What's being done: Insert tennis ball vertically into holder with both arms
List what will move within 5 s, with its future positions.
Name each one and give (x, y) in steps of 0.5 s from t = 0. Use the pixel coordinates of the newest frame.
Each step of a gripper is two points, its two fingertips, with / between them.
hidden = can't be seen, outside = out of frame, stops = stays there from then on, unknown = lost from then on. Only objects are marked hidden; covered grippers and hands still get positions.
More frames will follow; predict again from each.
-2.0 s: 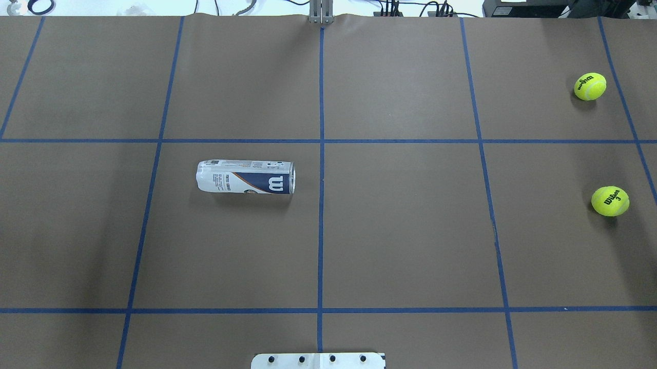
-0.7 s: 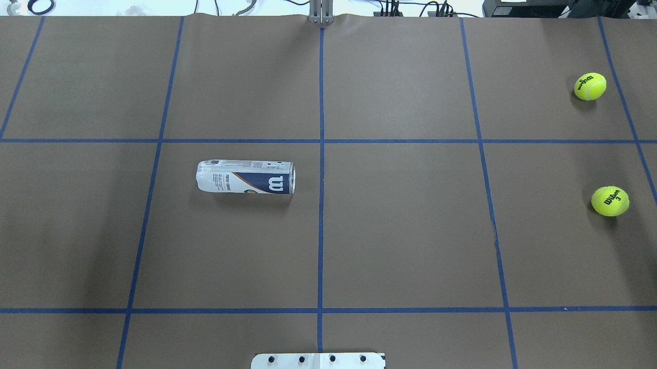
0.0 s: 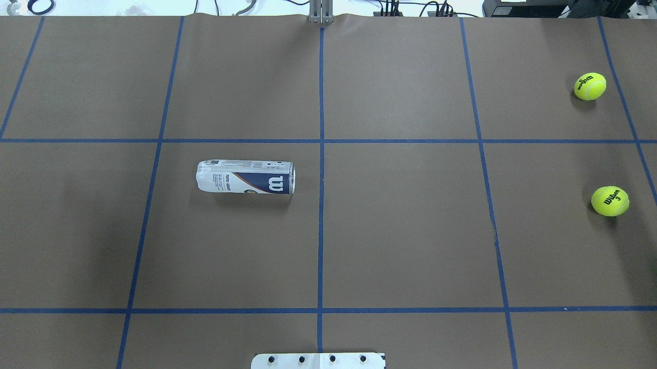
robot's left gripper: outside outside/(16, 64) (98, 42)/(123, 65) (211, 45)/(229, 75) (246, 67)/(255, 102) (263, 99)/(263, 137) (275, 123)/(276, 161) (284, 141)/(283, 178) (287, 155)/(285, 192) (291, 166)/(289, 203) (290, 169)/(287, 205)

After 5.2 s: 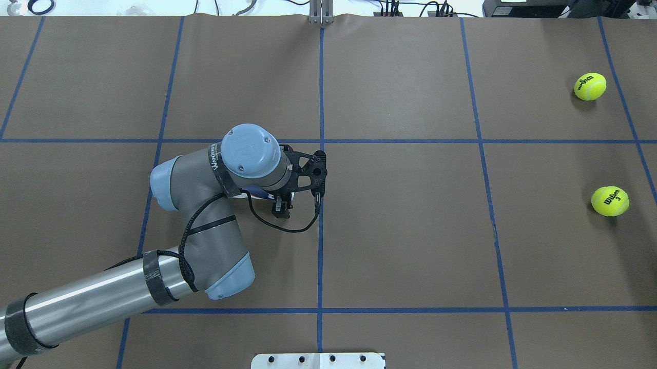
white and blue tennis ball can: (245, 182) (245, 182) (245, 182) (248, 180) (259, 175) (289, 168) (330, 163) (360, 151) (366, 146) (355, 147) (344, 151)
robot's left gripper: (289, 169)/(287, 205) (288, 170)/(286, 205) (288, 170)/(285, 203) (288, 171)/(286, 200) (301, 162)/(300, 193) (332, 144)/(334, 180) (370, 128)/(378, 167) (389, 108)/(402, 149) (378, 103)/(394, 141) (356, 107)/(374, 140) (343, 116)/(360, 146)

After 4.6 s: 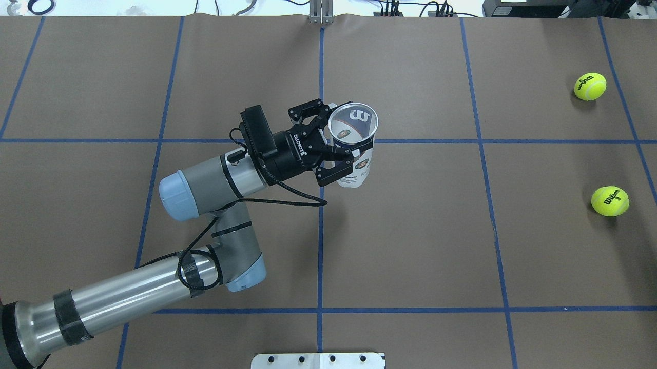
white and blue tennis ball can: (352, 147) (343, 152) (335, 156) stops
yellow tennis ball: (610, 201) (610, 201) (610, 201) (610, 201) (610, 201) (610, 201) (610, 201) (610, 201) (610, 201) (608, 199) (598, 187)
robot's left gripper: (353, 108)/(371, 141) (342, 117)/(358, 147) (338, 121)/(355, 150) stops
robot's right gripper: outside outside outside outside outside (648, 163)/outside (617, 180)/(656, 186) (603, 186)/(640, 191) (594, 198)/(631, 201) (594, 200)/(624, 201) (584, 190)/(611, 191)

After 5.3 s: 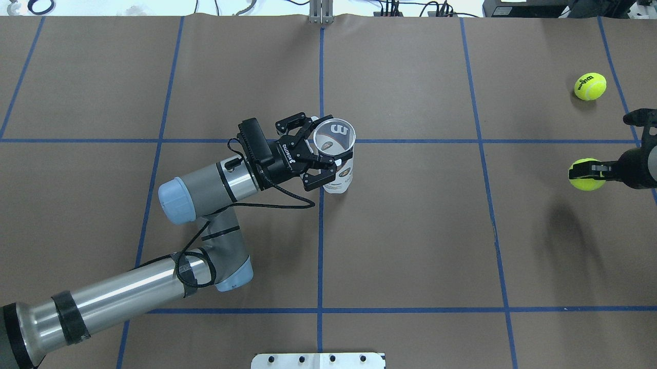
yellow tennis ball: (587, 174) (577, 158) (573, 127) (548, 103) (523, 79) (482, 72) (435, 72) (373, 86) (342, 107) (343, 127) (344, 132)
robot's left gripper: (333, 120)/(351, 152) (333, 121)/(351, 152) (333, 122)/(351, 154) (333, 123)/(351, 156) (331, 125)/(350, 159) (332, 129)/(351, 164) (334, 133)/(353, 168) (335, 136)/(354, 171) (336, 137)/(355, 172) (336, 136)/(355, 171) (333, 132)/(353, 166)
robot's right gripper: (571, 174)/(599, 176) (559, 157)/(586, 160) (555, 125)/(583, 131) (533, 97)/(565, 105) (504, 71)/(538, 82) (463, 62)/(498, 77) (413, 65)/(449, 83) (354, 77)/(389, 95) (324, 100)/(358, 116) (328, 121)/(361, 135) (329, 125)/(362, 139)

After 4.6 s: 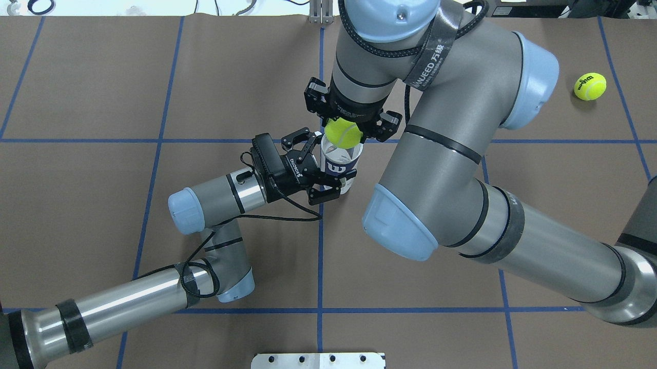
white and blue tennis ball can: (340, 162) (339, 161) (339, 161) (338, 159) (338, 156) (340, 154) (340, 151) stops
yellow tennis ball: (344, 130) (344, 132) (344, 134) (340, 145) (337, 157) (336, 167) stops
robot's left gripper: (335, 136)/(355, 170) (333, 131)/(353, 166) (332, 130)/(352, 164) (332, 130)/(352, 164) (332, 130)/(352, 165) (333, 130)/(352, 165) (331, 126)/(351, 161) (327, 119)/(347, 153) stops
robot's right gripper: (328, 123)/(361, 137) (329, 126)/(362, 139) (330, 127)/(362, 140) (328, 128)/(363, 142) (321, 124)/(367, 142) (325, 124)/(372, 139) (351, 108)/(399, 120) (404, 82)/(452, 88) (487, 64)/(535, 64) (546, 42)/(590, 39) (578, 43)/(616, 38)

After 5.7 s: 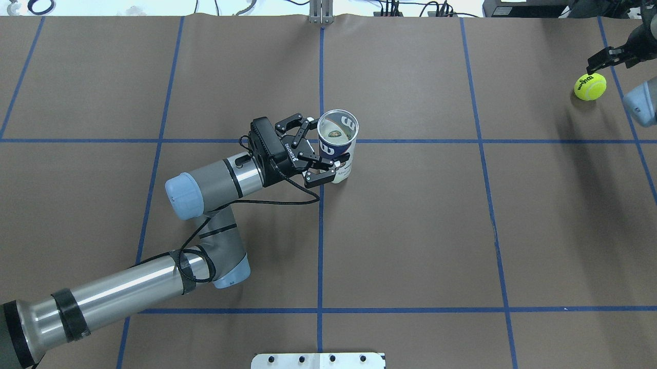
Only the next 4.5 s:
yellow tennis ball: (589, 86) (589, 85) (589, 85) (586, 82) (566, 64) (528, 56) (468, 67) (407, 85) (358, 96) (343, 103)
robot's right gripper: (590, 71)/(625, 65) (576, 87)/(611, 81) (574, 92)/(608, 85) (572, 88)/(597, 83) (551, 67)/(576, 65) (513, 53)/(539, 56) (447, 66)/(474, 76) (385, 82)/(416, 95) (339, 89)/(372, 106) (328, 98)/(361, 113)

